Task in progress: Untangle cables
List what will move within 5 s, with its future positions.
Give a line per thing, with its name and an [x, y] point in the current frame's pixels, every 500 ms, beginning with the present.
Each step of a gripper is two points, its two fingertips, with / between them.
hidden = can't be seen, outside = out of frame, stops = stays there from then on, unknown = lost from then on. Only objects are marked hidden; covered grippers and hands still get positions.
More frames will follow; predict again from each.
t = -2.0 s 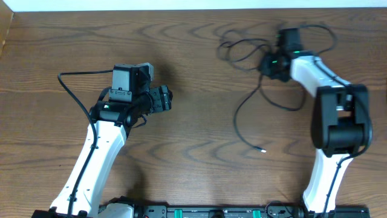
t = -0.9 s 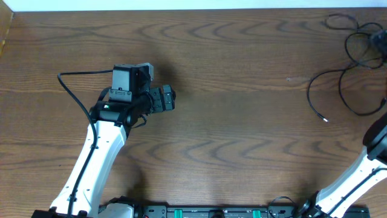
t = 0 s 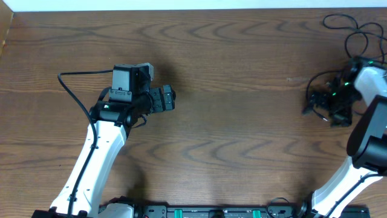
black cable: [350, 65] [351, 64] [360, 57] [362, 52] [364, 48] stops
robot's left gripper: [147, 96]/[175, 94] [147, 96]/[175, 94] [147, 96]/[175, 94] [147, 96]/[175, 94] [147, 96]/[175, 94] [147, 96]/[175, 94] [147, 96]/[175, 94] [147, 96]/[175, 94] [147, 96]/[175, 94] [145, 96]/[173, 94] [141, 98]/[169, 105]
robot's right gripper: [306, 112]/[333, 124] [311, 104]/[337, 118] [336, 94]/[361, 111] [348, 78]/[371, 94] [349, 72]/[374, 89] [363, 26]/outside stops

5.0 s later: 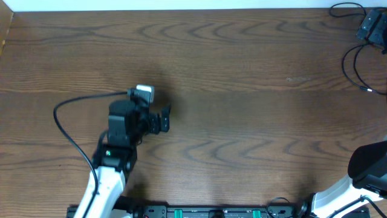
robot's left gripper: [141, 98]/[169, 105] [137, 104]/[167, 117] [129, 122]/[158, 131] [115, 120]/[148, 125] stops
robot's right gripper: [364, 25]/outside [364, 25]/outside [364, 25]/outside [364, 25]/outside [364, 25]/outside [364, 25]/outside [364, 25]/outside [364, 25]/outside [364, 25]/outside [364, 25]/outside [367, 16]/outside

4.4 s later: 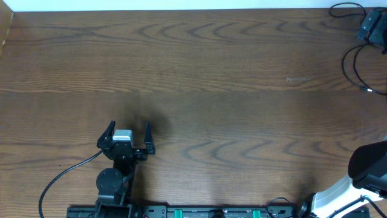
robot's right gripper: [364, 25]/outside [366, 21]/outside outside [382, 7]/outside [327, 54]/[358, 69] [302, 105]/[327, 117] [299, 118]/[327, 126] [288, 123]/[324, 119] stops

